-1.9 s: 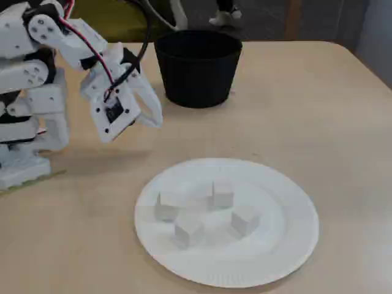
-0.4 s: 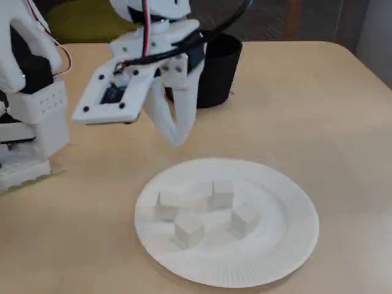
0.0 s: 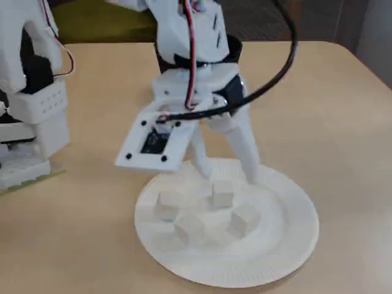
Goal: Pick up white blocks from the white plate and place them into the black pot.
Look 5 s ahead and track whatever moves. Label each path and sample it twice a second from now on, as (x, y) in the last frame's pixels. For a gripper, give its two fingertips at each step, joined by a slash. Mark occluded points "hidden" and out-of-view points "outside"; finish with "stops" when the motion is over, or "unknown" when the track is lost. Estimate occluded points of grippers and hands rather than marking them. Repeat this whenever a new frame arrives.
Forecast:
white block: (246, 220) (246, 220) (246, 220) (257, 222) (331, 107) (266, 69) (202, 31) hidden hidden hidden hidden
gripper: (210, 178)/(246, 182) (220, 194)/(265, 210) (229, 210)/(269, 228) (255, 222)/(269, 228) (330, 119)/(349, 114) outside (179, 23)/(186, 17) (186, 40)/(193, 34) (189, 43)/(192, 40) (211, 70)/(211, 70) (172, 142)/(172, 142)

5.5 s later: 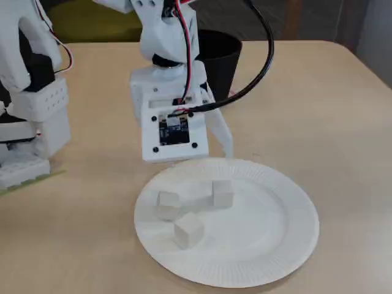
white block: (223, 194) (223, 194) (223, 194) hidden hidden hidden (201, 5) (197, 23) (196, 40) hidden hidden
gripper: (174, 167)/(225, 163) (191, 179)/(254, 177) (205, 193)/(259, 191) (211, 201)/(226, 200) (268, 114)/(284, 107) outside (200, 11)/(205, 2) (196, 24)/(201, 18) (193, 48)/(198, 43) (203, 30)/(205, 28) (237, 47)/(237, 47)

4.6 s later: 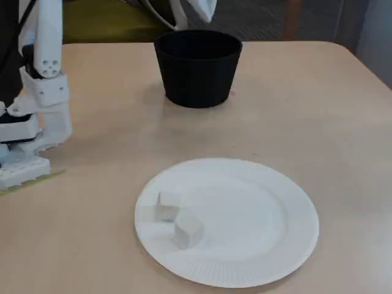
white block: (189, 230) (189, 230) (189, 230) (189, 230) (189, 230) (187, 229) (208, 209) (241, 83) hidden (200, 0) (197, 9)
gripper: (212, 19)/(213, 19) (231, 68)/(231, 68) (138, 175)/(138, 175) (151, 203)/(182, 214) (167, 215)/(203, 229) (175, 229)/(203, 241) (189, 238)/(201, 243) (260, 95)/(274, 87) outside outside (197, 16)/(203, 10)

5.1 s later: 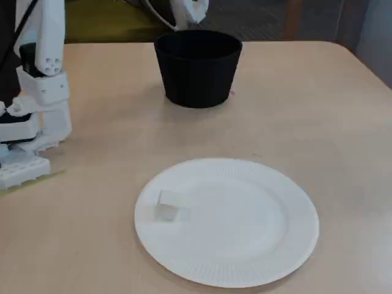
white block: (167, 206) (167, 206) (167, 206) (167, 206) (167, 206) (167, 206) (167, 206) (167, 206) hidden hidden (248, 105)
gripper: (196, 19)/(203, 13) (204, 27)/(209, 24) (256, 39)/(256, 39) (153, 129)/(153, 129) (124, 162)/(124, 162) (121, 187)/(174, 190) (133, 195)/(191, 200) (142, 200)/(192, 204) (145, 205)/(163, 207) (157, 201)/(174, 202) (244, 127)/(260, 119)

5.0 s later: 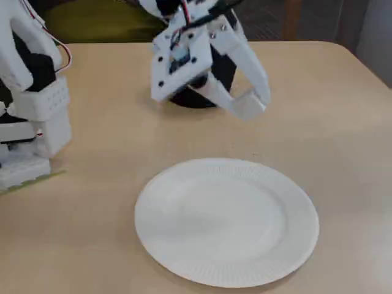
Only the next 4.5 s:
white block: (248, 105) hidden hidden (187, 12) hidden hidden hidden hidden hidden hidden
gripper: (244, 127)/(260, 119) outside outside (184, 23)/(190, 17) (188, 28)/(204, 12) (207, 2)/(207, 2) outside (178, 29)/(178, 29) (164, 124)/(164, 124) (159, 133)/(159, 133)

